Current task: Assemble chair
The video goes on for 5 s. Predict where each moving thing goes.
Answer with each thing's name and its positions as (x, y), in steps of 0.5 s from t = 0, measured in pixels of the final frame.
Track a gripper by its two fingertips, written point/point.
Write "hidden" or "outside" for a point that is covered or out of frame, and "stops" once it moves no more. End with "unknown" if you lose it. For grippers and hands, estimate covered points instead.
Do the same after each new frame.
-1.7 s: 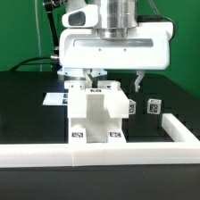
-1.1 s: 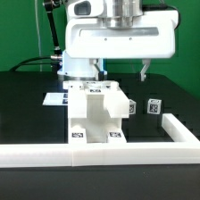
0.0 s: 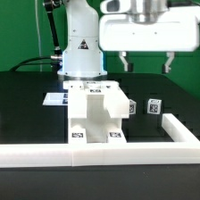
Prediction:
white cube nut with markers: (154, 107) (154, 107) (154, 107) (154, 107) (154, 107) (154, 107) (154, 106) (154, 106) (155, 99) (156, 75) (155, 70)
gripper: (133, 72)/(163, 73) (144, 78)/(173, 79) (144, 82)/(173, 83) (145, 85)/(173, 85) (146, 96)/(173, 97) (145, 101)/(172, 103) (143, 105)/(169, 108) (149, 106)/(162, 108) (150, 103)/(161, 104) (151, 74)/(163, 75) (149, 70)/(162, 70)

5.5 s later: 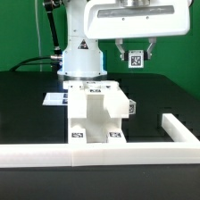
white cube nut with markers: (136, 59) (130, 60) (124, 62) (119, 63) (117, 68) (115, 74) (115, 76) (114, 78) (114, 80) stops
gripper: (128, 60)/(143, 59) (122, 60)/(137, 60) (113, 61)/(128, 60) (112, 63)/(127, 63) (110, 68)/(125, 68) (108, 75)/(123, 74) (108, 76)/(123, 76) (107, 78)/(122, 77) (106, 80)/(121, 80) stops

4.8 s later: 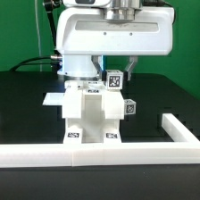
white cube nut with markers: (114, 80) (114, 80) (114, 80) (117, 80) (120, 81) (122, 81) stops
white chair assembly: (93, 112) (94, 112) (96, 112) (98, 111) (100, 111) stops
gripper: (106, 80)/(121, 80) (106, 80)/(122, 80) (106, 79)/(122, 81) (109, 79)/(122, 81) (112, 79)/(122, 82) (113, 79)/(124, 82) (109, 77)/(136, 82) (106, 78)/(139, 81) (106, 80)/(141, 80) (107, 81)/(140, 79) (116, 80)/(130, 80)

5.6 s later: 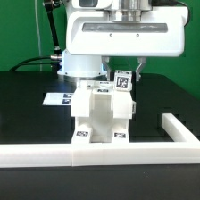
white cube nut with markers: (123, 81) (122, 81) (123, 81) (126, 81) (129, 81) (131, 81) stops
white chair assembly: (102, 111) (102, 111) (103, 111) (106, 111) (110, 112) (112, 112) stops
gripper: (115, 80)/(131, 80) (116, 80)/(131, 81) (117, 79)/(130, 81) (121, 79)/(130, 82) (126, 79)/(131, 82) (130, 79)/(132, 82) (130, 77)/(143, 84) (127, 78)/(152, 83) (120, 80)/(153, 82) (115, 80)/(150, 81) (121, 80)/(144, 81)

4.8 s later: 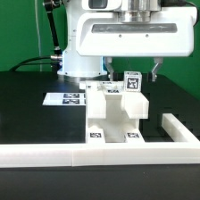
white cube nut with markers: (133, 82) (133, 82) (132, 82) (133, 82) (135, 82) (137, 82) (140, 82) stops
white chair assembly: (113, 112) (114, 112) (114, 112) (115, 112) (116, 112) (118, 112) (121, 112) stops
gripper: (115, 80)/(149, 81) (124, 80)/(140, 81) (125, 80)/(140, 81) (127, 80)/(140, 82) (130, 80)/(139, 82) (133, 79)/(139, 82) (138, 79)/(140, 83) (140, 78)/(142, 84) (134, 77)/(152, 84) (130, 79)/(161, 83) (127, 81)/(162, 82)

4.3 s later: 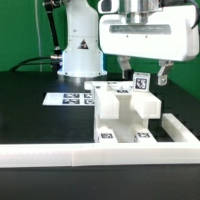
white cube nut with markers: (141, 82) (141, 82) (141, 82) (141, 82) (141, 82) (141, 82) (143, 82) (146, 81) (148, 81) stops
white chair assembly: (122, 112) (122, 112) (122, 112) (122, 112) (123, 112) (123, 111) (123, 111) (125, 110) (127, 109) stops
gripper: (130, 79)/(157, 83) (129, 80)/(162, 82) (125, 81)/(160, 82) (135, 81)/(150, 81) (135, 81)/(150, 82) (136, 81)/(150, 82) (139, 80)/(149, 83) (142, 80)/(150, 83) (147, 80)/(152, 83) (143, 78)/(161, 85) (136, 79)/(166, 83)

